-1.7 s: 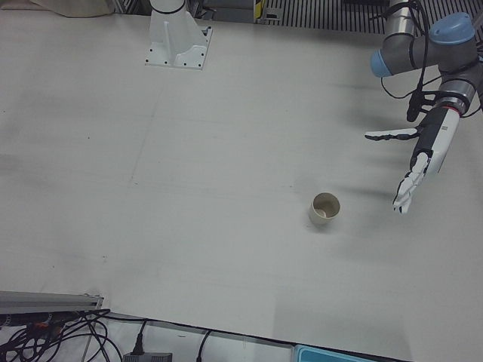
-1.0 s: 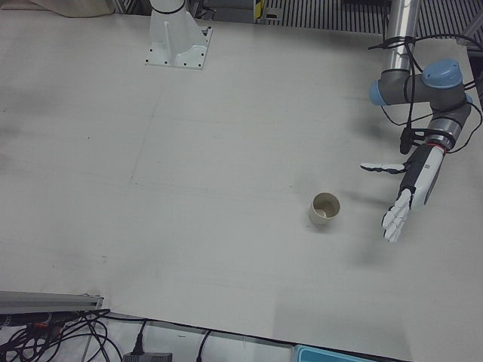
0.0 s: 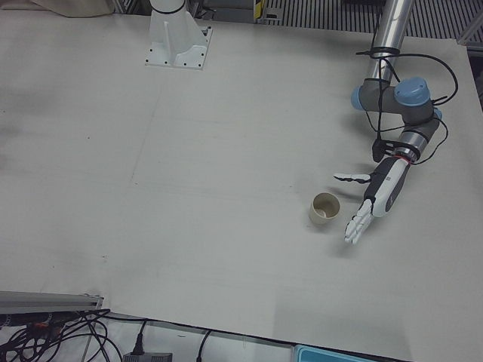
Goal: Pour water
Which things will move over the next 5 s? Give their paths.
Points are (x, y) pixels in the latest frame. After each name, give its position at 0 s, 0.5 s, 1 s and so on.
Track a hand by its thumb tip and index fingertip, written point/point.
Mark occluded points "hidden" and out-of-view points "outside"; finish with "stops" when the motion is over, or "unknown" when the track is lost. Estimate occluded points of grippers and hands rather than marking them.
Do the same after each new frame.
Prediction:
beige cup: (325, 208) (325, 208) (325, 208) (324, 208) (324, 207) (323, 207) (319, 208) (308, 201) (301, 194) (311, 183) (318, 177)
right robot hand: (334, 176)/(347, 235) (328, 177)/(340, 240) (321, 178)/(333, 244) (317, 181)/(325, 238) (314, 185)/(318, 226) (312, 188)/(310, 215) (308, 188)/(306, 216) (295, 180)/(295, 209) (287, 170)/(288, 202) (295, 158)/(298, 191) (300, 150)/(305, 185)

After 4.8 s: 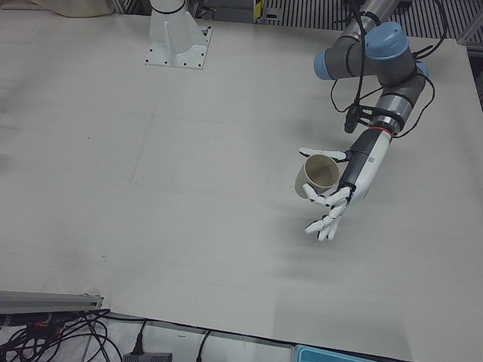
beige cup: (317, 177) (319, 177) (321, 177) (327, 175) (338, 172) (311, 171) (264, 170) (217, 168) (179, 164) (144, 158) (113, 153)
right robot hand: (300, 150)/(304, 185) (301, 150)/(306, 184) (303, 149)/(308, 184) (309, 148)/(315, 183) (319, 146)/(327, 180) (296, 145)/(298, 178) (255, 145)/(249, 177) (215, 145)/(199, 175) (183, 142)/(160, 170) (153, 138)/(126, 163) (127, 134)/(95, 156)

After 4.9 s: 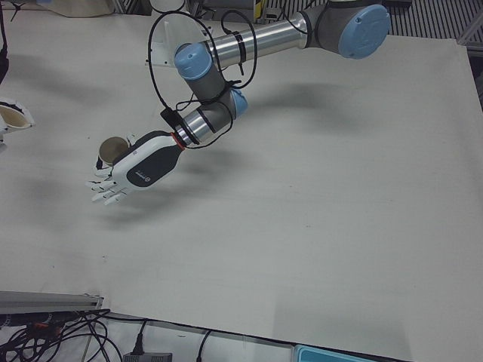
beige cup: (115, 154) (104, 149) (131, 158) (182, 169) (258, 184) (293, 188) (315, 190) (322, 194) (328, 197) (334, 202) (337, 207)
white paper cup: (9, 120) (41, 131) hidden hidden hidden hidden hidden hidden hidden hidden hidden
right robot hand: (130, 135)/(99, 157) (119, 131)/(84, 152) (143, 136)/(111, 162) (187, 145)/(163, 175) (253, 159)/(241, 192) (284, 163)/(277, 196) (305, 166)/(301, 199) (312, 169)/(308, 202) (318, 173)/(316, 205) (324, 175)/(322, 210) (328, 174)/(326, 216)
left robot hand: (33, 124)/(6, 130) (68, 134)/(45, 135) outside outside outside outside outside outside outside outside outside

